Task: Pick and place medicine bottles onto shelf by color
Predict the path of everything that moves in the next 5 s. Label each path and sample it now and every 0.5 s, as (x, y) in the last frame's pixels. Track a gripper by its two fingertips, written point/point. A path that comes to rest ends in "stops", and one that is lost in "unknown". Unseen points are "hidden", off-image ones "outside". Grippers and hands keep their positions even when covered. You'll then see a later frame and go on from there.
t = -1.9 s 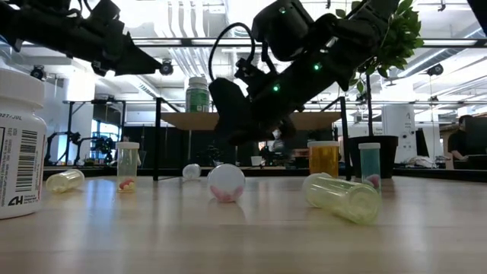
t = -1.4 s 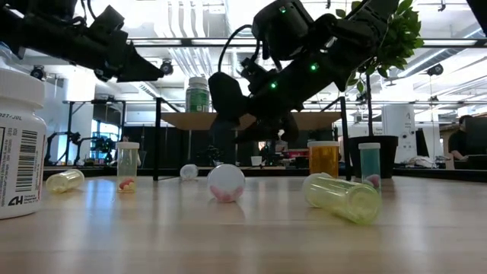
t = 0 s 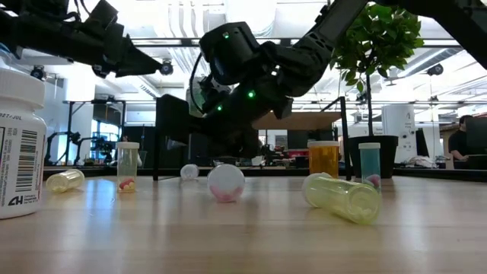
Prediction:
small clear pill bottle with white cap: (189, 173) (189, 173) (189, 173) (189, 173) (189, 173) (189, 173) (188, 173) (188, 174) (192, 173) (197, 164) (195, 134)
robot's left gripper: (155, 69)/(160, 66) (156, 61)/(161, 57) (156, 64)/(161, 61) (156, 64)/(161, 60) (156, 64)/(161, 60) (156, 64)/(161, 60) (156, 64)/(161, 61) (156, 64)/(161, 61) (156, 63)/(161, 60) (156, 63)/(161, 60) (155, 36)/(158, 27)
robot's right gripper: (176, 144)/(205, 153) (176, 157)/(205, 165) (186, 163)/(214, 170) (185, 164)/(213, 171) (182, 163)/(210, 169) (179, 154)/(207, 159) (184, 168)/(211, 172) (178, 180)/(205, 179) (187, 180)/(200, 180) (196, 170)/(207, 166) (199, 154)/(209, 151)

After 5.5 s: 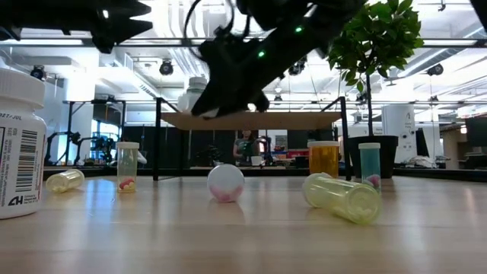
small clear pill bottle with white cap: (194, 105) (201, 100) (204, 97) (202, 92) (199, 87) (199, 86) (198, 85) (198, 84) (197, 74) (190, 51) (170, 15)
robot's left gripper: (153, 25)/(152, 12) (168, 43)/(167, 31) (179, 44)/(178, 31) (181, 49)/(180, 37) (187, 62)/(186, 51) (196, 83)/(194, 74) (197, 89)/(195, 83) (196, 88)/(194, 83) (197, 82)/(195, 78) (190, 56)/(188, 51) (174, 7)/outside
robot's right gripper: (200, 110)/(208, 114) (210, 103)/(217, 107) (209, 103)/(215, 107) (204, 95)/(210, 101) (203, 92)/(209, 98) (201, 91)/(207, 97) (201, 90)/(206, 96) (201, 90)/(207, 96) (201, 87)/(206, 94) (207, 61)/(215, 74) (217, 14)/(224, 35)

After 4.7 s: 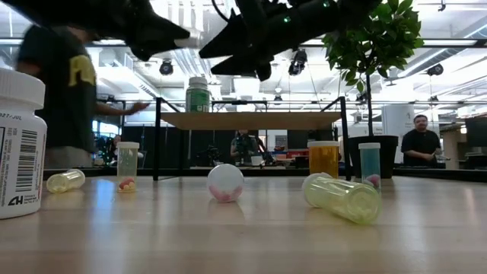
small clear pill bottle with white cap: (185, 38) (160, 0) (181, 0) (195, 3) (199, 6) (199, 8) (200, 24) (204, 49) (203, 73) (197, 95) (193, 101)
robot's left gripper: (188, 41)/(187, 34) outside (185, 1)/outside (192, 8)/outside (196, 12)/(194, 1) (197, 14)/(194, 2) (193, 28)/(190, 13) (166, 52)/(170, 42) (153, 77)/(160, 71) stops
robot's right gripper: (205, 53)/(214, 69) outside/(229, 22) outside/(214, 16) outside/(213, 15) outside/(212, 13) outside/(211, 7) (210, 1)/(213, 11) (204, 42)/(209, 47) (204, 69)/(210, 72) (197, 96)/(203, 97) (192, 99)/(199, 100)

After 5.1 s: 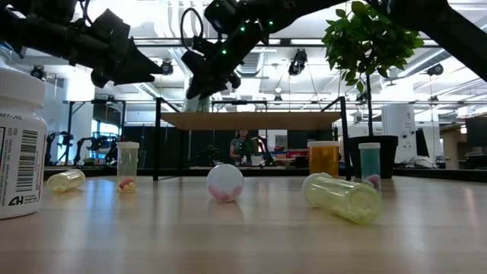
small clear pill bottle with white cap: (193, 102) (204, 107) (211, 110) (212, 110) (212, 110) (212, 110) (212, 109) (212, 109) (213, 105) (213, 101) (209, 97)
robot's left gripper: (154, 78)/(161, 72) (155, 78)/(161, 71) (155, 78)/(161, 70) (156, 74)/(162, 67) (156, 76)/(162, 68) (157, 77)/(163, 70) (157, 76)/(163, 69) (158, 77)/(164, 69) (159, 75)/(164, 67) (162, 73)/(167, 66) (181, 65)/(185, 69)
robot's right gripper: (193, 98)/(200, 99) (192, 96)/(201, 98) (199, 78)/(206, 80) (224, 85)/(232, 88) (217, 104)/(228, 108) (220, 113)/(228, 115) (219, 111)/(225, 114) (216, 107)/(224, 110) (218, 109)/(223, 110) (217, 94)/(222, 97) (212, 87)/(217, 91)

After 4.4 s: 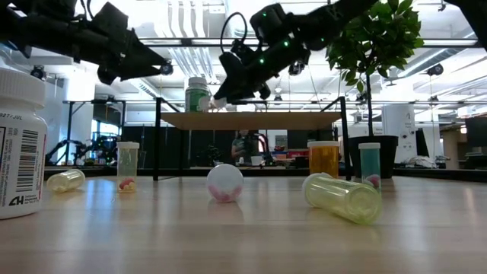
small clear pill bottle with white cap: (214, 102) (210, 98) (206, 94) (202, 91) (202, 91) (202, 90) (201, 90) (200, 90) (201, 89) (199, 77) (196, 61)
robot's left gripper: (160, 72)/(166, 64) (177, 65)/(182, 66) (197, 72)/(200, 82) (199, 84)/(201, 97) (198, 86)/(200, 97) (197, 88)/(199, 98) (198, 93)/(200, 103) (198, 92)/(200, 102) (198, 92)/(199, 100) (195, 84)/(198, 90) (195, 67)/(200, 67)
robot's right gripper: (218, 97)/(223, 99) (212, 87)/(217, 90) (212, 87)/(217, 90) (208, 84)/(213, 88) (208, 83)/(213, 87) (207, 82)/(212, 86) (206, 80)/(210, 85) (205, 80)/(210, 84) (205, 79)/(210, 84) (207, 63)/(214, 71) (224, 24)/(230, 36)

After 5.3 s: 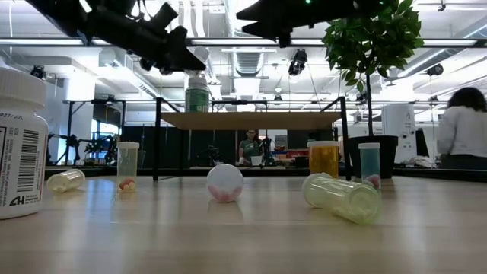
small clear pill bottle with white cap: (196, 61) (191, 65) (186, 69) (180, 69) (199, 62) (198, 59) (198, 59) (199, 60) (203, 62) (193, 85) (192, 99)
robot's left gripper: (198, 69)/(202, 68) (192, 79)/(197, 77) (188, 79)/(194, 76) (183, 79)/(189, 76) (201, 68)/(206, 65) (201, 65)/(206, 62) (202, 64)/(207, 61) (201, 78)/(211, 72) (166, 59)/(177, 52) (154, 54)/(164, 46) (158, 60)/(169, 53)
robot's right gripper: (238, 16)/(243, 28) (246, 16)/(250, 28) (246, 19)/(250, 31) (246, 19)/(250, 31) (227, 28)/(233, 41) (196, 44)/(205, 55) (194, 47)/(201, 55) (194, 48)/(200, 54) (199, 53)/(205, 59) (189, 75)/(196, 80) (187, 90)/(194, 94)

